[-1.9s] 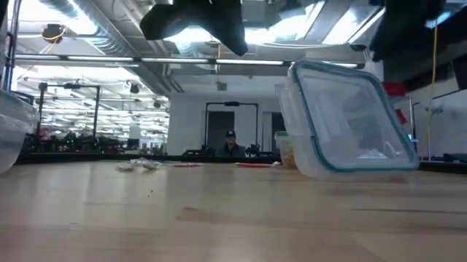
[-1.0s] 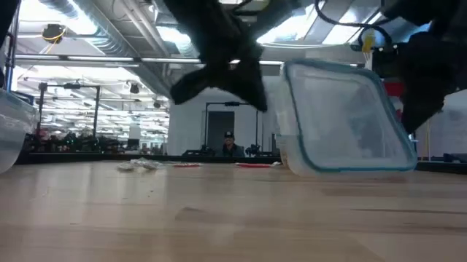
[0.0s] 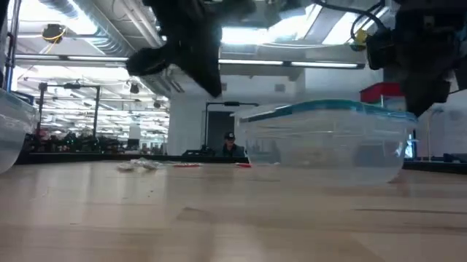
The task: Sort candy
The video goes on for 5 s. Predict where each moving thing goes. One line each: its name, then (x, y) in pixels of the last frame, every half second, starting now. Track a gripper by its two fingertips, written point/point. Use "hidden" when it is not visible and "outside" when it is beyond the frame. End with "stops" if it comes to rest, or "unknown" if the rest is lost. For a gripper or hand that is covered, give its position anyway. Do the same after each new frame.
clear plastic container: (326, 144) (326, 144) (326, 144) (316, 144) (303, 144) (272, 143) (237, 141) (230, 141) (228, 141) (222, 142) (220, 142)
teal-rimmed clear lid: (326, 114) (326, 114) (326, 114) (316, 113) (303, 112) (272, 110) (238, 107) (231, 106) (229, 107) (222, 109) (220, 111)
left gripper: (215, 98)/(221, 94) (229, 78)/(235, 73) (243, 58)/(250, 53) (241, 59)/(247, 54) (234, 64)/(241, 60) (229, 67)/(236, 63) (225, 68)/(231, 64) (209, 69)/(215, 65) (186, 71)/(193, 67) (179, 86)/(186, 82) (195, 90)/(202, 86)
right gripper: (409, 114)/(415, 119) (367, 89)/(373, 100) (324, 64)/(330, 81) (316, 66)/(324, 84) (317, 75)/(328, 92) (307, 83)/(320, 99) (294, 91)/(310, 107) (309, 46)/(318, 71) (341, 62)/(357, 85) (299, 119)/(313, 140) (302, 116)/(310, 141)

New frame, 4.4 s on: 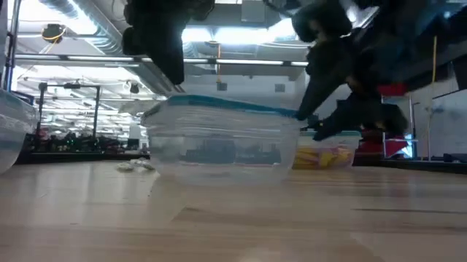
clear plastic container: (223, 142) (221, 142) (219, 142) (217, 143) (218, 143) (224, 142) (233, 143) (239, 143) (242, 143) (242, 143) (238, 144)
teal-rimmed clear lid: (223, 109) (221, 110) (219, 112) (217, 113) (218, 112) (224, 112) (233, 112) (241, 112) (244, 113) (243, 113) (239, 113)
left gripper: (176, 85)/(183, 82) (191, 89)/(199, 86) (207, 93)/(214, 90) (223, 98)/(230, 94) (217, 115)/(225, 113) (222, 115)/(230, 113) (228, 116)/(236, 114) (234, 117)/(242, 115) (237, 118)/(245, 115) (237, 118)/(245, 116) (239, 111)/(247, 108)
right gripper: (298, 120)/(314, 140) (301, 117)/(311, 141) (304, 114)/(308, 142) (306, 111)/(305, 143) (296, 131)/(293, 158) (282, 110)/(276, 141) (306, 48)/(279, 88) (317, 72)/(301, 108) (301, 121)/(302, 147) (283, 126)/(288, 150) outside

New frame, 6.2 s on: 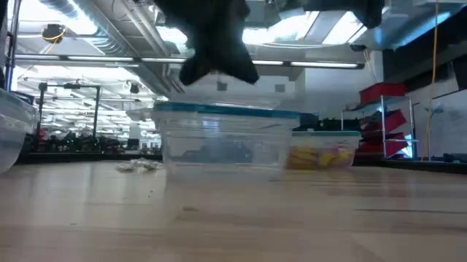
clear plastic container: (226, 144) (226, 144) (226, 144) (227, 144) (227, 143) (227, 143) (235, 143) (244, 143) (243, 144) (256, 146) (248, 145)
teal-rimmed clear lid: (227, 111) (227, 111) (227, 111) (227, 111) (227, 111) (227, 111) (235, 112) (244, 113) (244, 113) (258, 114) (249, 112)
left gripper: (252, 84)/(258, 79) (220, 97)/(227, 94) (187, 111)/(195, 108) (195, 101)/(203, 98) (208, 91)/(215, 87) (200, 104)/(208, 101) (203, 110)/(211, 107) (227, 110)/(235, 107) (248, 114)/(256, 111) (256, 116)/(264, 114) (264, 99)/(271, 96)
right gripper: outside outside (304, 131)/(328, 145) (308, 109)/(324, 137) (316, 92)/(324, 134) (335, 120)/(337, 157) (343, 139)/(340, 170) (327, 134)/(322, 158) (310, 99)/(303, 129) (310, 46)/(298, 92) outside

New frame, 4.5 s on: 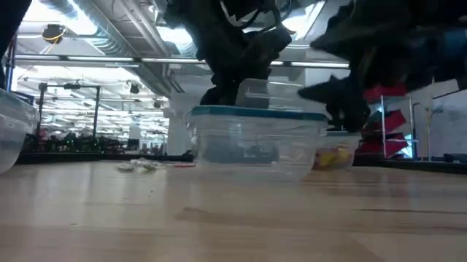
clear plastic container: (256, 146) (248, 145) (240, 145) (240, 145) (240, 145) (235, 142) (221, 126) (225, 112) (230, 111) (222, 104) (228, 71)
teal-rimmed clear lid: (258, 114) (249, 112) (241, 111) (241, 111) (241, 111) (236, 106) (222, 106) (226, 104) (231, 105) (226, 97) (233, 62)
left gripper: (256, 116)/(264, 114) (264, 99)/(271, 96) (239, 57)/(246, 54) (191, 5)/(199, 3) (145, 51)/(153, 47) (142, 57)/(150, 54) (148, 62)/(156, 58) (153, 44)/(161, 40) (169, 28)/(176, 24) (183, 51)/(190, 46) (174, 104)/(182, 99)
right gripper: (310, 46)/(298, 92) outside outside (279, 13)/(312, 34) (258, 89)/(298, 116) (252, 84)/(266, 106) (244, 52)/(250, 60) (240, 22)/(244, 28) (234, 20)/(239, 25) (221, 27)/(226, 31) (209, 1)/(217, 4)

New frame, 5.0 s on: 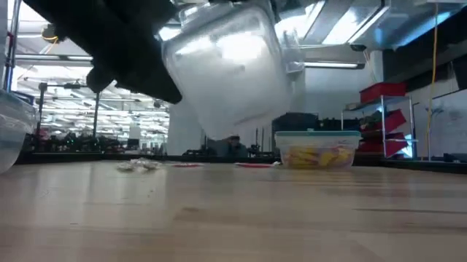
clear plastic container: (228, 71) (247, 82) (281, 84) (263, 131) stops
teal-rimmed clear lid: (233, 62) (247, 84) (252, 73) (261, 79) (372, 98) (398, 149) (404, 169) (405, 173) stops
left gripper: (174, 104)/(182, 99) (171, 86)/(178, 79) (213, 25)/(219, 19) (208, 25)/(215, 20) (200, 26)/(207, 22) (200, 28)/(207, 23) (156, 24)/(163, 20) (128, 45)/(136, 41) (124, 87)/(129, 84) (98, 124)/(134, 93) (103, 141)/(137, 138)
right gripper: (209, 1)/(217, 4) outside (257, 2)/(264, 6) (246, 9)/(252, 14) (309, 62)/(315, 67) (365, 140)/(368, 148) (323, 91)/(351, 108) (272, 43)/(297, 50) (239, 48)/(238, 80) (235, 37)/(236, 68) (241, 46)/(239, 76)

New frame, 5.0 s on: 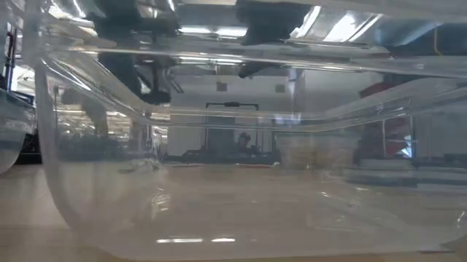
green candy in clear wrapper: (131, 167) (135, 166) (139, 166) (155, 82) (182, 35) (202, 55) (224, 141) (235, 188) stops
green candy in clear wrapper: (145, 164) (145, 164) (145, 164) (145, 164) (145, 164) (145, 164) (145, 164) (145, 164) (145, 164) (151, 152) (181, 96)
left gripper: (103, 141)/(137, 138) (118, 151)/(141, 149) (133, 161)/(144, 160) (151, 83)/(159, 82) (178, 37)/(187, 35) (209, 64)/(218, 61) (196, 97)/(211, 91) (153, 130)/(170, 126) (137, 154)/(151, 152) (145, 153)/(155, 152) (177, 98)/(185, 96)
right gripper: (241, 46)/(239, 76) (256, 47)/(254, 79) (271, 48)/(268, 81) (285, 41)/(293, 44) (286, 40)/(295, 42) (286, 34)/(294, 36) (286, 35)/(293, 37) (284, 39)/(292, 41) (281, 39)/(289, 41) (280, 38)/(288, 41) outside

